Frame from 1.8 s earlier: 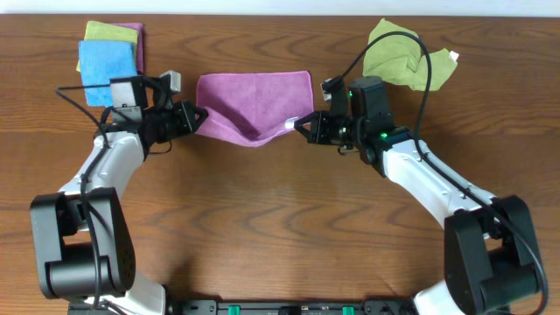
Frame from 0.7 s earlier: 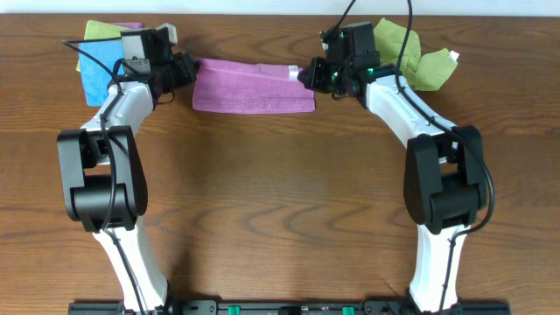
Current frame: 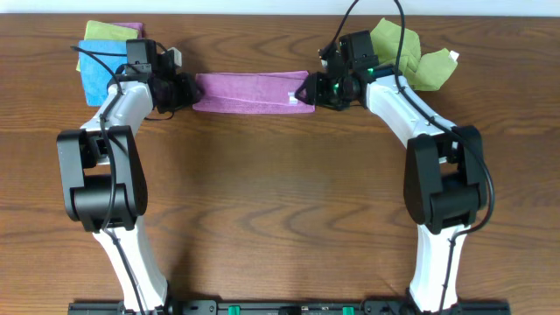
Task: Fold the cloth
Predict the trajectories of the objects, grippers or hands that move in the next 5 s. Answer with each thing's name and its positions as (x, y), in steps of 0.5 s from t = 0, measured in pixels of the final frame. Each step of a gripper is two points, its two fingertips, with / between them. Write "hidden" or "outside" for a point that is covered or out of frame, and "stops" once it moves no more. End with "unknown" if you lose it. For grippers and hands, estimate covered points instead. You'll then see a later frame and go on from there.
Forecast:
purple cloth: (254, 93) (254, 93) (254, 93) (254, 93) (254, 94) (253, 99) (252, 110) (252, 115) stops
robot's left gripper: (194, 95)/(202, 92) (186, 84)/(200, 79) (200, 56)/(200, 56) (204, 76)/(205, 76) (206, 96)/(206, 96) (205, 100)/(206, 100) (204, 116)/(205, 116) stops
robot's right gripper: (297, 95)/(310, 98) (298, 88)/(311, 90) (297, 74)/(297, 74) (303, 91)/(303, 91) (303, 95)/(303, 95) (306, 108)/(306, 108) (305, 120)/(305, 120) (302, 128)/(302, 128) (311, 98)/(340, 97) (301, 107)/(326, 108) (295, 118)/(318, 121)

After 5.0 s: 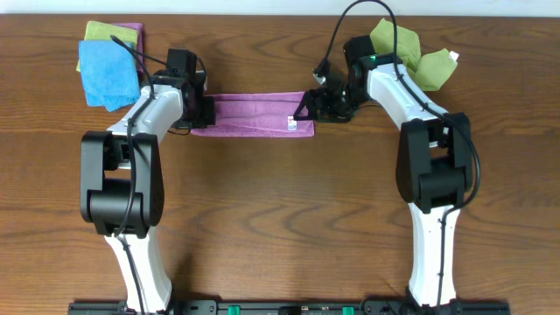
purple cloth: (252, 115) (252, 112) (257, 108) (262, 104) (267, 105) (272, 106) (266, 105) (257, 106) (250, 108) stops
robot's left gripper: (203, 120)/(204, 120) (203, 120)/(204, 120) (204, 120)/(204, 120) (229, 117)/(229, 117) (239, 118)/(240, 118) (246, 117)/(247, 117) (208, 70)/(209, 70) (171, 91)/(172, 91) (168, 91)/(169, 91) (168, 91)/(169, 91) (143, 90)/(145, 90)
robot's right gripper: (295, 118)/(318, 121) (290, 109)/(301, 112) (299, 115)/(299, 115) (284, 93)/(284, 93) (275, 98)/(275, 98) (278, 98)/(278, 98) (279, 92)/(279, 92) (259, 94)/(259, 94) (249, 102)/(249, 102) (249, 107)/(249, 107) (216, 136)/(229, 126)

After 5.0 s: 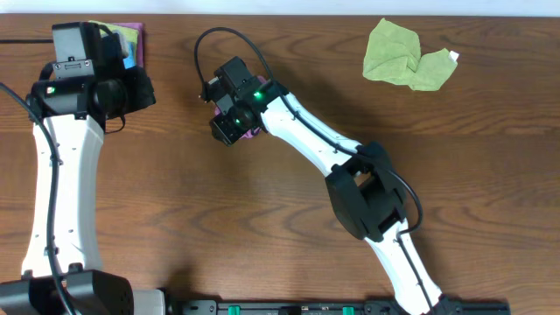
purple cloth: (248, 108) (250, 107) (251, 107) (251, 107) (251, 107) (247, 110) (244, 113) (242, 115) (242, 117) (209, 99) (120, 50)
robot's left gripper: (143, 90)/(145, 90) (119, 90)/(124, 89) (180, 128)/(187, 124) (205, 129)/(211, 125) (196, 125)/(212, 117) (204, 132)/(221, 123) (213, 132)/(233, 123) (210, 139)/(231, 130) (217, 128)/(229, 121) (232, 122)/(233, 122) (140, 23)/(140, 23)
robot's right gripper: (216, 136)/(229, 126) (228, 110)/(244, 99) (282, 81)/(282, 81) (278, 79)/(278, 79) (279, 90)/(279, 90) (272, 97)/(272, 97) (264, 103)/(264, 103) (264, 104)/(264, 104) (260, 109)/(260, 109) (262, 109)/(262, 109) (310, 92)/(310, 92)

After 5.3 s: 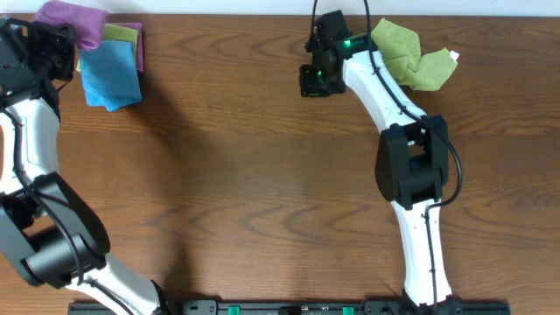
purple cloth: (73, 24) (78, 23) (92, 40) (95, 46) (98, 50) stops
robot's left gripper: (70, 27)/(70, 26) (85, 33)/(85, 32) (91, 50)/(91, 50) (97, 65)/(90, 42) (97, 72)/(85, 39) (89, 99)/(82, 65) (57, 99)/(73, 66) (100, 107)/(144, 94) (110, 225)/(169, 234) (131, 228)/(183, 233) (131, 228)/(182, 233)
robot's right gripper: (307, 91)/(307, 91) (299, 103)/(299, 103) (299, 105)/(299, 105) (298, 106)/(298, 106) (296, 108)/(296, 108) (290, 111)/(290, 111) (289, 112)/(305, 110) (352, 83)/(391, 70) (411, 213)/(459, 194) (405, 250)/(458, 225) (405, 264)/(457, 240)

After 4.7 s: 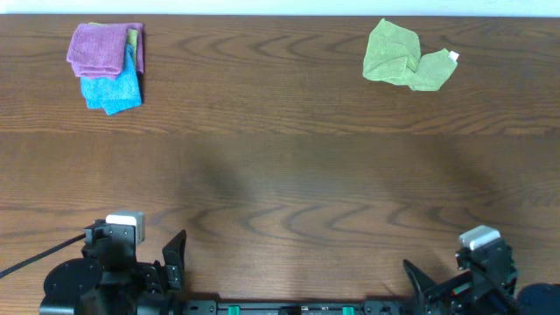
robot's left gripper: (131, 228)/(182, 233) (127, 233)/(179, 237) (129, 211)/(178, 212) (142, 208)/(187, 209) (151, 216)/(193, 215) stops
robot's right gripper: (405, 260)/(457, 236) (405, 264)/(457, 240) (404, 264)/(456, 240) (404, 265)/(456, 240) (404, 265)/(456, 240) (404, 265)/(456, 240) (404, 265)/(456, 240) (413, 230)/(472, 213) (388, 217)/(437, 206) (379, 225)/(423, 214) (380, 224)/(424, 213)

